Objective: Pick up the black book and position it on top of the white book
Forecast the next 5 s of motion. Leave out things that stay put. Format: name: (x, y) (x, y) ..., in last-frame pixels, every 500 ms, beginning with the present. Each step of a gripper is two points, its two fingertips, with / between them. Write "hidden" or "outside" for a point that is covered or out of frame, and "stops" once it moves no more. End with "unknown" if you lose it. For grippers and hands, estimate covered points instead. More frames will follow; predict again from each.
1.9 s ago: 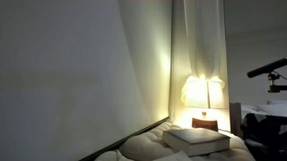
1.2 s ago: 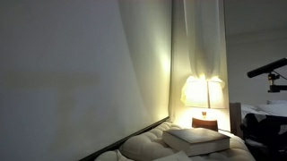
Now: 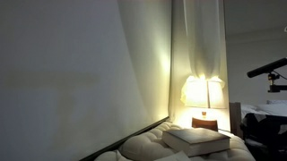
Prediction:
gripper: outside (266, 56)/(265, 57) (257, 53)/(257, 53) (257, 53)/(257, 53) (252, 54)/(252, 54) (232, 51)/(233, 51) (217, 47)/(221, 46) (216, 47)/(221, 47) (217, 51)/(224, 51) (224, 55)/(232, 55) (229, 59)/(237, 57)

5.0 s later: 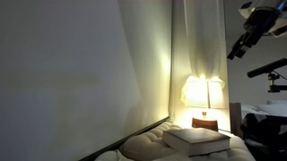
gripper: (229, 59)/(237, 57) (231, 63)/(238, 61) (231, 63)/(238, 61) (232, 64)/(238, 61) (235, 69)/(237, 65) (242, 76)/(240, 71) (248, 83)/(244, 79) (248, 85)/(244, 80) (248, 85)/(244, 80) (247, 96)/(244, 94) (245, 109)/(242, 109)

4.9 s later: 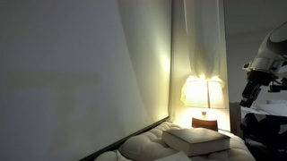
gripper: (246, 108)/(242, 107) (242, 114)/(239, 115) (237, 115)/(234, 116) (231, 118)/(229, 120) (224, 119)/(222, 120) (223, 121)/(222, 121) (224, 125)/(227, 123) (225, 128)/(228, 125) (225, 129)/(228, 126) (225, 129)/(228, 126) (226, 140)/(227, 138)

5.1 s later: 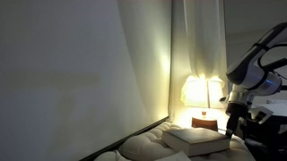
black hardcover book: (196, 141) (193, 141) (190, 141) stops
gripper: (225, 142)/(227, 140) (221, 146)/(222, 146) (216, 144)/(218, 145) (214, 142)/(217, 144) (214, 135)/(216, 136) (221, 133)/(220, 133) (218, 136)/(219, 136) (214, 137)/(216, 137) stops

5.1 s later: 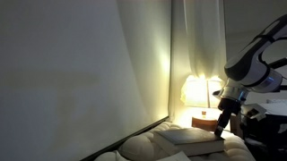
gripper: (215, 136)/(217, 136) (214, 133)/(216, 133) (213, 131)/(214, 131) (211, 136)/(213, 135) (212, 140)/(214, 139) (211, 140)/(214, 139) (210, 143)/(214, 140) (208, 143)/(211, 139) (206, 144)/(207, 139) (206, 147)/(203, 140) (205, 149)/(201, 144)

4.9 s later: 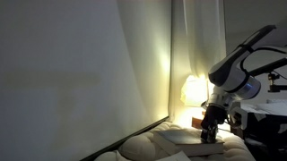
black hardcover book: (188, 142) (187, 142) (187, 143) (187, 146) (185, 147) (183, 148) stops
gripper: (205, 149)/(201, 143) (203, 149)/(200, 145) (201, 146)/(200, 145) (198, 141)/(198, 140) (200, 146)/(200, 144) (200, 149)/(201, 147) (204, 140)/(206, 137) (215, 134)/(219, 132) (217, 146)/(223, 146) (215, 143)/(221, 143) (216, 143)/(227, 145)

